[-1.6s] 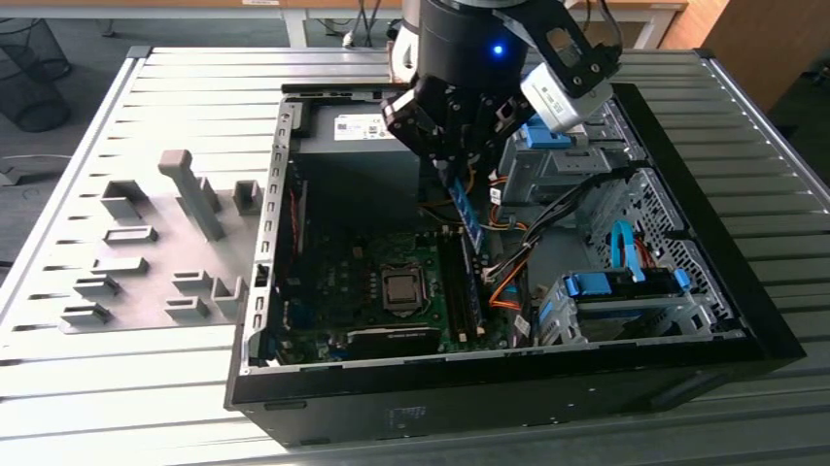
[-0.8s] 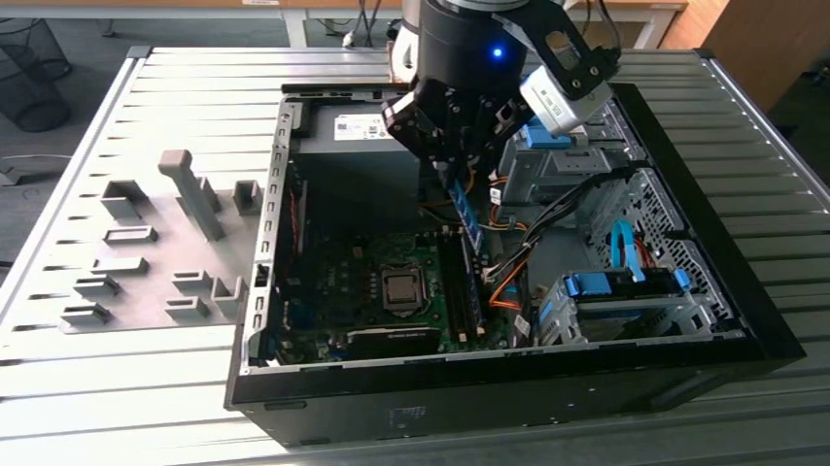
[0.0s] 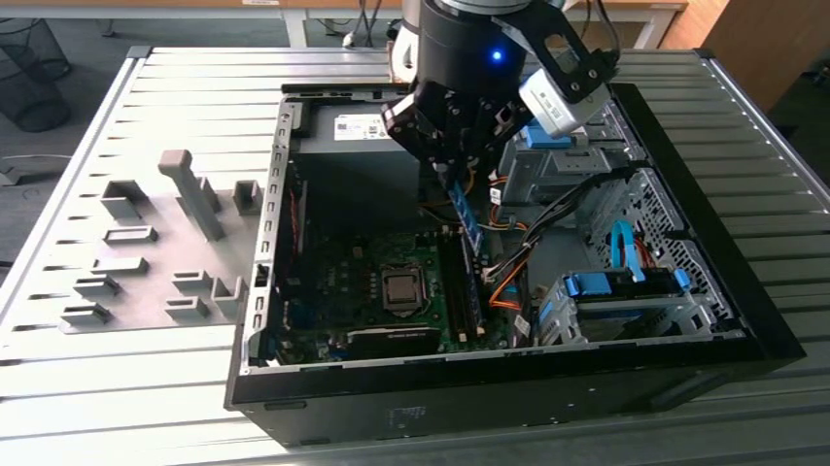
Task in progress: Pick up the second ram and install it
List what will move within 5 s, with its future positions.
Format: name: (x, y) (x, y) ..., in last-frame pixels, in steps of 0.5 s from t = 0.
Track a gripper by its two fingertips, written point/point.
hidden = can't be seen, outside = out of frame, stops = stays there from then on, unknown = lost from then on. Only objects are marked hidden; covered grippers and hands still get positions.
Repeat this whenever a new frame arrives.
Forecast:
blue RAM stick: (455, 199) (455, 203) (455, 207) (455, 213) (455, 220) (454, 225) (454, 228) (454, 229) (454, 231) (454, 235) (454, 241)
gripper: (452, 185)/(448, 186) (452, 187)/(448, 188) (451, 192)/(448, 192) (451, 197)/(447, 197) (450, 202)/(447, 203) (449, 208)/(445, 208) (448, 211)/(445, 211) (448, 212)/(445, 212) (448, 212)/(445, 212) (448, 218)/(444, 218) (448, 223)/(445, 223)

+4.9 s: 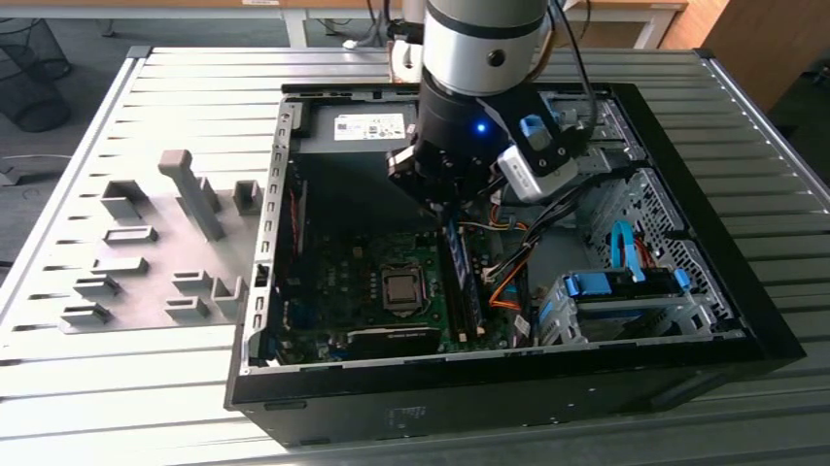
blue RAM stick: (454, 239) (454, 243) (455, 243) (455, 243) (455, 244) (456, 246) (457, 249) (457, 252) (457, 256) stops
gripper: (448, 222)/(445, 222) (448, 225)/(444, 225) (448, 225)/(444, 225) (448, 225)/(444, 225) (447, 225)/(444, 225) (450, 226)/(446, 227) (449, 231)/(446, 231) (449, 237)/(445, 237) (449, 240)/(446, 241) (450, 242)/(447, 243) (453, 248)/(449, 248)

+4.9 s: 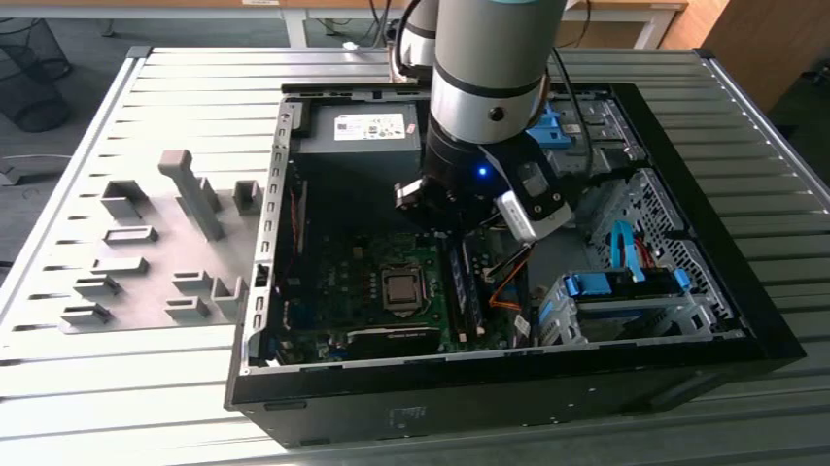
blue RAM stick: (457, 261) (457, 266) (457, 268) (457, 269) (457, 269) (458, 270) (460, 272) (459, 275) stops
gripper: (452, 247)/(449, 247) (453, 252)/(450, 252) (452, 256)/(449, 256) (452, 256)/(449, 256) (452, 256)/(449, 257) (452, 256)/(449, 257) (457, 258)/(454, 258) (457, 261)/(454, 261) stops

